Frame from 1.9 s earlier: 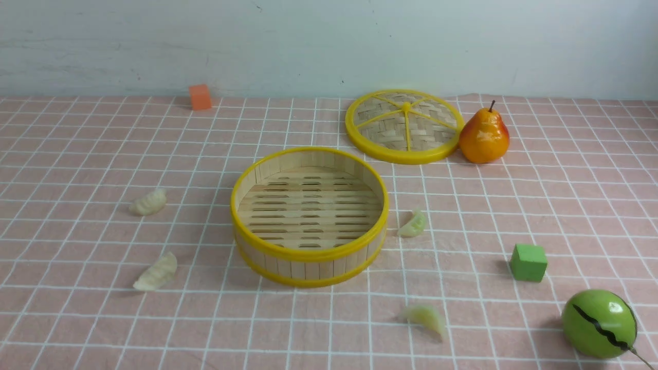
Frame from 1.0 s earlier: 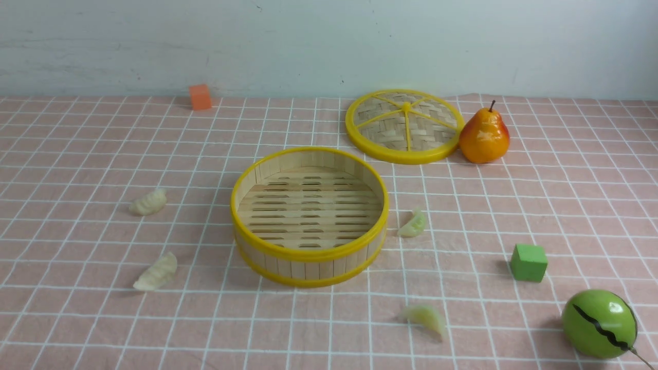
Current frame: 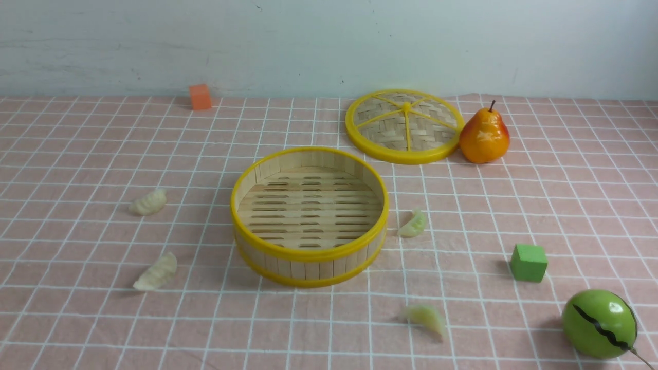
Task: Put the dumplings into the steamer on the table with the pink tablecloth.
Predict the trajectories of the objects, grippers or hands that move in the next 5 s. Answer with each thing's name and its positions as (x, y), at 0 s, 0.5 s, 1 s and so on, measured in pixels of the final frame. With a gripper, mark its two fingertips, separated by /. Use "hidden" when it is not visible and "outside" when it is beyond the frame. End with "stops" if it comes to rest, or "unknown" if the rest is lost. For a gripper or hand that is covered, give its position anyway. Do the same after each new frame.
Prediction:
white dumpling: (149, 202) (149, 202) (149, 202) (149, 202) hidden hidden hidden (285, 191) stops
white dumpling: (156, 272) (156, 272) (156, 272) (156, 272) (156, 272) (156, 272) (156, 272) (156, 272) (156, 272) (155, 274) (236, 211)
robot's left gripper: outside (78, 179)/(78, 179) (151, 159)/(166, 158) (142, 183)/(175, 180) (179, 196)/(181, 195) (183, 153)/(185, 153) (292, 156)/(293, 156) (293, 180)/(309, 180) (185, 171)/(226, 175) (174, 253)/(201, 257) (247, 172)/(271, 172)
robot's right gripper: outside (653, 322)/(653, 322) (552, 322)/(553, 322) (547, 322)/(548, 321) (547, 317)/(548, 316) (544, 309)/(546, 308) (535, 315)/(537, 314) (530, 316)/(531, 315) (529, 319)/(531, 318) (524, 318)/(526, 317) (523, 315)/(525, 314)

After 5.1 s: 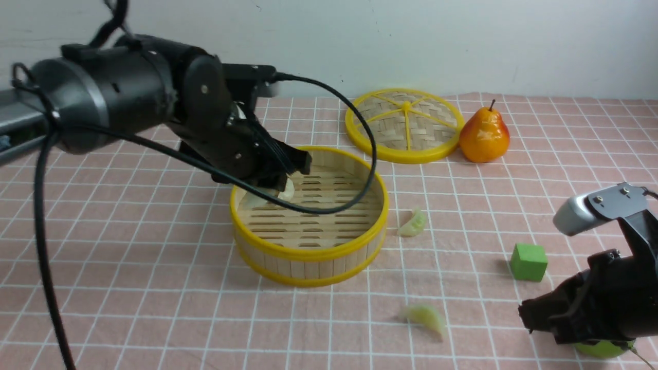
white dumpling: (256, 195) (278, 228) stops
pale green dumpling: (413, 225) (413, 225) (414, 225) (401, 218) (366, 201) (338, 187) stops
pale green dumpling: (427, 319) (427, 319) (427, 319) (427, 319) (427, 319) (427, 319) (427, 319) (419, 310) (373, 252) (345, 218) (344, 219)
robot's left gripper: (276, 168)/(300, 169) (279, 200)/(313, 203) (188, 103)/(197, 103) (9, 313)/(12, 314) (27, 322)/(30, 322) (27, 334)/(31, 334) (39, 330)/(45, 330) (41, 328)/(47, 328) (40, 316)/(47, 316) (33, 327)/(41, 328) (31, 329)/(42, 330)
robot's right gripper: (521, 317)/(523, 316) (493, 285)/(505, 284) (404, 204)/(431, 206) (414, 226)/(425, 224) (355, 137)/(363, 134) (327, 174)/(355, 154) (423, 291)/(455, 274) (416, 329)/(435, 316) (372, 205)/(385, 195) (337, 224)/(359, 206) outside

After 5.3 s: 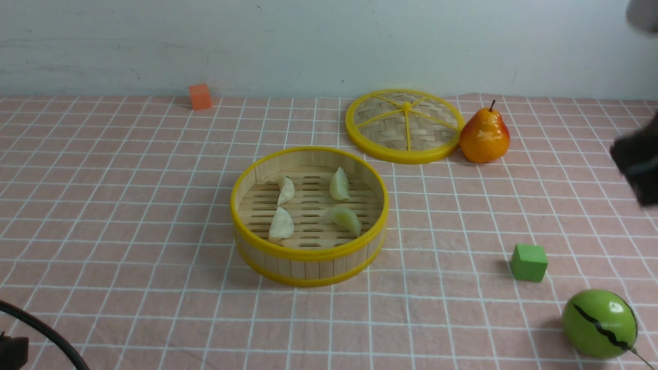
robot's left gripper: (31, 329)/(42, 330) (30, 329)/(43, 330) (29, 328)/(43, 329) (28, 328)/(44, 330) (27, 328)/(44, 329) (23, 347)/(41, 349) (54, 336)/(57, 338) outside outside stops
robot's right gripper: (619, 158)/(619, 158) outside outside outside outside stops

